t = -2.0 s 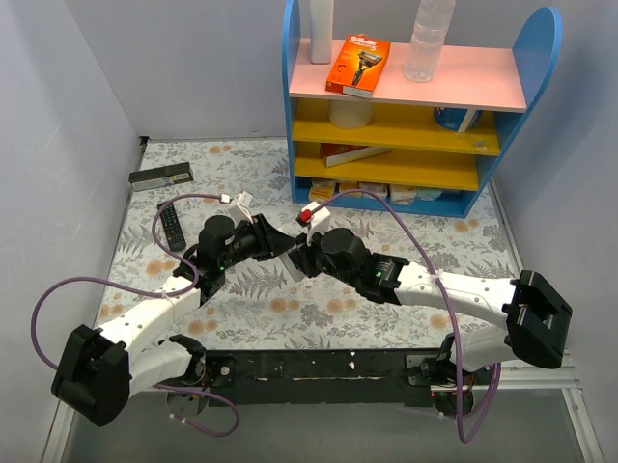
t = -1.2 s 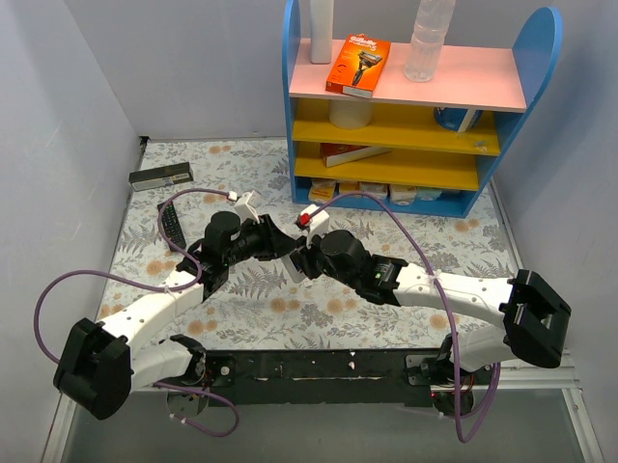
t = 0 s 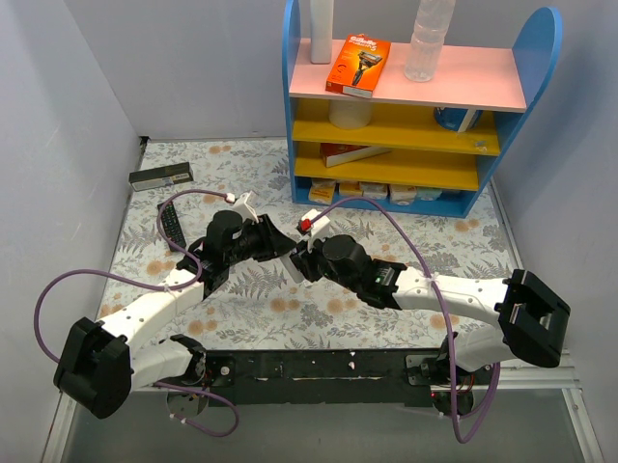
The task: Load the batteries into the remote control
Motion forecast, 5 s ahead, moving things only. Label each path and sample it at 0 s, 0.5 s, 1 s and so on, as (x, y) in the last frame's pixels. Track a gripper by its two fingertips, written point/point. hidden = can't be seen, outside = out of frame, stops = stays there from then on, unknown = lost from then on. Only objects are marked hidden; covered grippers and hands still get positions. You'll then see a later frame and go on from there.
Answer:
robot's right gripper: (293, 257)/(297, 253) (295, 257)/(301, 252) (295, 261)/(305, 253) (297, 266)/(308, 257) (298, 268)/(311, 257) (303, 252)/(313, 242) (299, 249)/(302, 247) (299, 254)/(300, 252) stops

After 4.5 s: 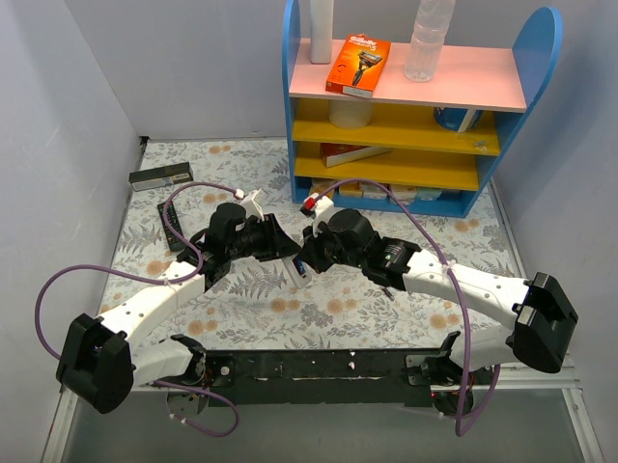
robot's right gripper: (298, 255)/(298, 255) (296, 253)/(299, 251) (296, 253)/(298, 252) (296, 254)/(297, 253) (292, 258)/(292, 258) (295, 256)/(295, 256) (298, 261)/(299, 260) (297, 257)/(308, 248) (294, 255)/(307, 245) (292, 253)/(302, 245) (294, 256)/(300, 251)

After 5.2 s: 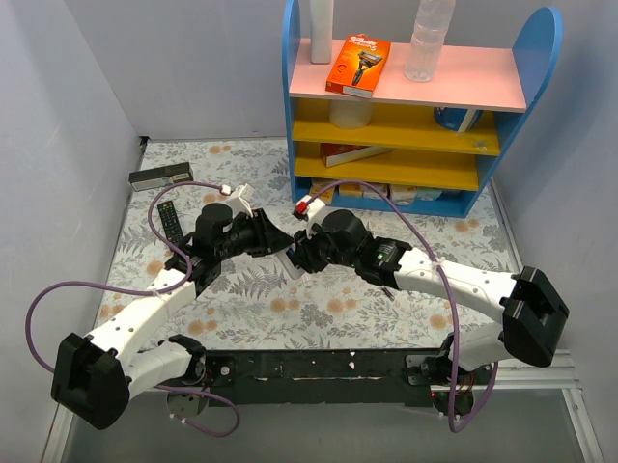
white remote control: (287, 258) (285, 268) (282, 278) (281, 281) (281, 283) (281, 283) (281, 283) (276, 279) (272, 275) (267, 271) (267, 272)
blue battery: (293, 258) (291, 268) (287, 280) (287, 283) (287, 285) (287, 285) (287, 285) (282, 281) (277, 277) (273, 273) (272, 274)
blue battery: hidden (420, 287) (420, 287) (420, 287) (420, 287) (420, 287) hidden hidden hidden (359, 278) hidden
robot's left gripper: (287, 239)/(293, 238) (286, 251)/(291, 250) (281, 266)/(286, 266) (283, 266)/(287, 267) (283, 267)/(287, 268) (282, 266)/(286, 268) (282, 266)/(286, 267) (277, 263)/(282, 264) (264, 254)/(270, 254) stops
robot's right gripper: (293, 257)/(299, 252) (292, 271)/(307, 255) (339, 262)/(358, 251) (394, 280)/(410, 280) (406, 280)/(416, 281) (416, 281)/(425, 282) (419, 284)/(422, 284) (403, 259)/(403, 259) (356, 269)/(356, 269) (356, 275)/(359, 275) (354, 283)/(361, 282)

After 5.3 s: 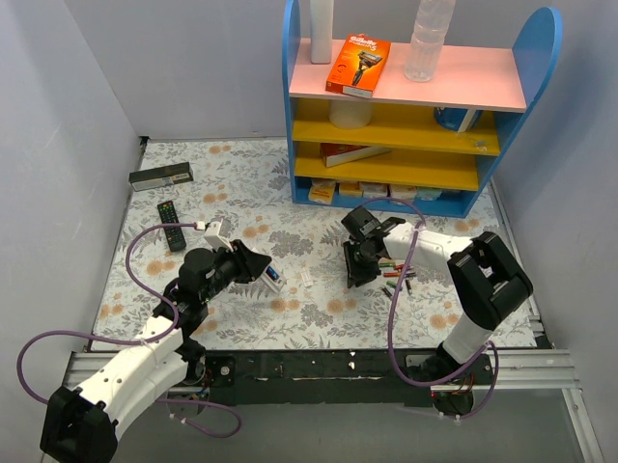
white remote control: (267, 272) (266, 272) (265, 271) (264, 271) (264, 271) (269, 271) (276, 273) (285, 271) (286, 268) stops
blue battery: (272, 274) (271, 273) (270, 273) (269, 272) (270, 272) (275, 272) (283, 273) (291, 271) (292, 269) hidden hidden
blue battery: hidden hidden hidden hidden hidden (335, 264) (330, 263) (295, 265) hidden hidden hidden
robot's left gripper: (264, 256)/(269, 256) (264, 257)/(269, 257) (263, 257)/(268, 257) (261, 255)/(267, 255) (262, 255)/(267, 256) (267, 255)/(272, 255) (275, 256)/(279, 256) (282, 253)/(286, 254) stops
robot's right gripper: (349, 285)/(355, 285) (337, 280)/(344, 278) (336, 259)/(344, 241) (331, 267)/(332, 252) (339, 265)/(340, 257) (341, 269)/(341, 269) (335, 264)/(335, 264) (303, 271)/(303, 271) (299, 275)/(299, 275) stops

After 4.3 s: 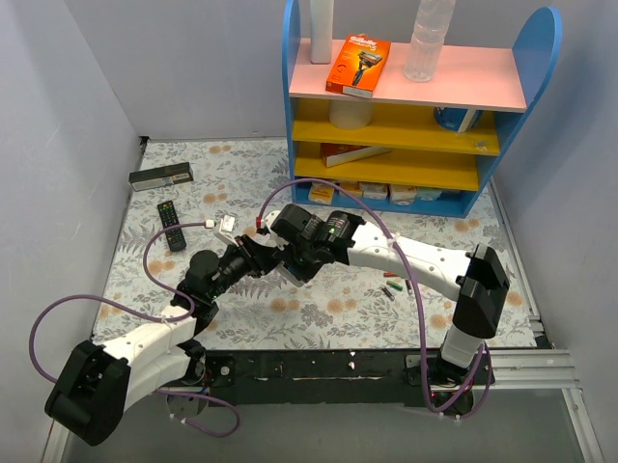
white remote control: (286, 268) (288, 268) (291, 267) (293, 262) (295, 257) (297, 253) hidden hidden hidden hidden hidden
robot's left gripper: (284, 250)/(287, 250) (286, 251)/(289, 251) (287, 250)/(289, 248) (287, 249)/(288, 246) (291, 251)/(293, 248) (306, 247)/(308, 244) stops
robot's right gripper: (299, 276)/(299, 276) (295, 274)/(295, 274) (296, 272)/(298, 270) (295, 270)/(298, 265) (305, 262)/(306, 257) (320, 276)/(319, 271) (318, 272)/(317, 269) (318, 275)/(317, 271) (316, 278)/(315, 273) stops

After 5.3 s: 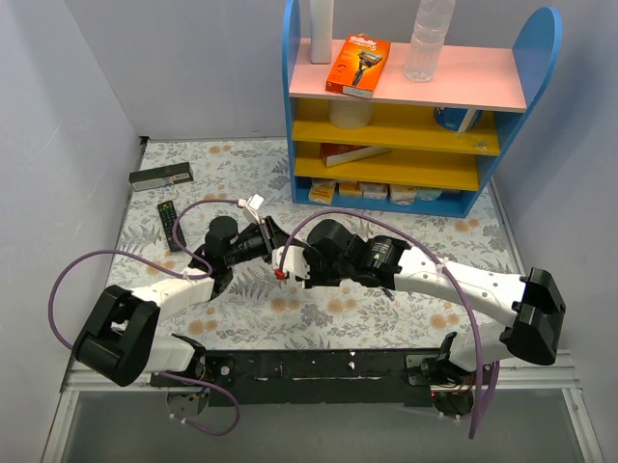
white remote control: hidden (293, 269) (281, 267) (265, 275) (255, 278) (256, 280) (265, 285) (278, 292) stops
blue battery: hidden hidden hidden (272, 275) (262, 278) (263, 280) (272, 286) (286, 293) (286, 292) (281, 294) (281, 294)
blue battery: hidden hidden hidden (270, 277) (260, 280) (261, 283) (270, 287) (284, 294) (284, 294) (279, 297) (279, 297)
robot's left gripper: (307, 249)/(309, 247) (300, 252)/(303, 251) (281, 253)/(285, 252) (258, 258)/(263, 256) (248, 264)/(253, 261) (249, 266)/(254, 264) (258, 268)/(263, 265) (278, 279)/(283, 276) (266, 283)/(284, 270) (235, 292)/(260, 272) (268, 239)/(288, 233)
robot's right gripper: (310, 274)/(310, 273) (299, 282)/(299, 279) (290, 284)/(292, 270) (305, 265)/(320, 250) (305, 292)/(314, 282) (306, 289)/(312, 283) (313, 282)/(313, 282) (329, 268)/(329, 268) (330, 269)/(330, 269) (325, 269)/(325, 269) (300, 272)/(300, 272)

